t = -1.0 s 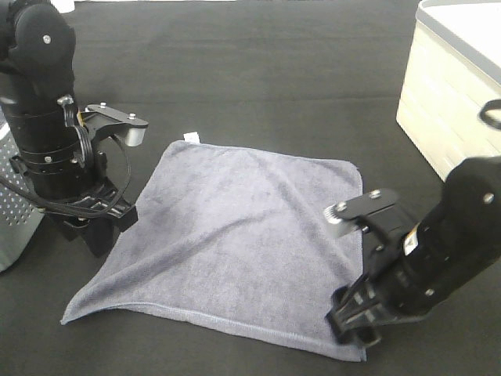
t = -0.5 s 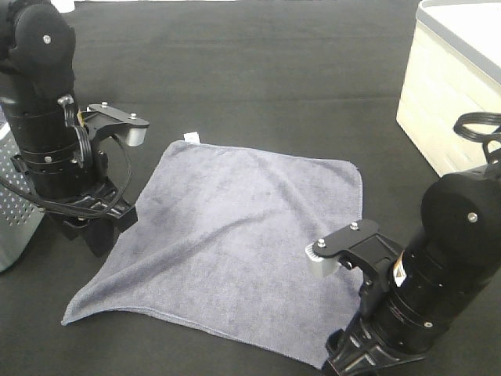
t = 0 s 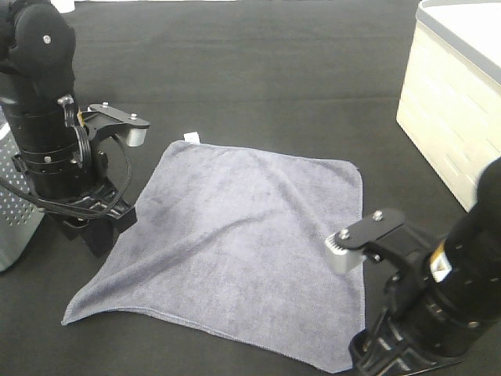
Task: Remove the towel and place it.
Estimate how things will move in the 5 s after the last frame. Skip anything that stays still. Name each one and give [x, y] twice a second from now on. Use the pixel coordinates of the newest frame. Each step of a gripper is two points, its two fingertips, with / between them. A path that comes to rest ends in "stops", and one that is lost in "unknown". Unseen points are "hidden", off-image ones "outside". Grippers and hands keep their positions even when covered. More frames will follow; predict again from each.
left gripper: [98, 256]/[105, 252] [96, 220]/[105, 215] [94, 108]/[103, 102] outside outside outside outside outside outside outside outside
right gripper: outside [350, 306]/[361, 319] [376, 133]/[388, 146] outside outside outside outside outside outside outside outside

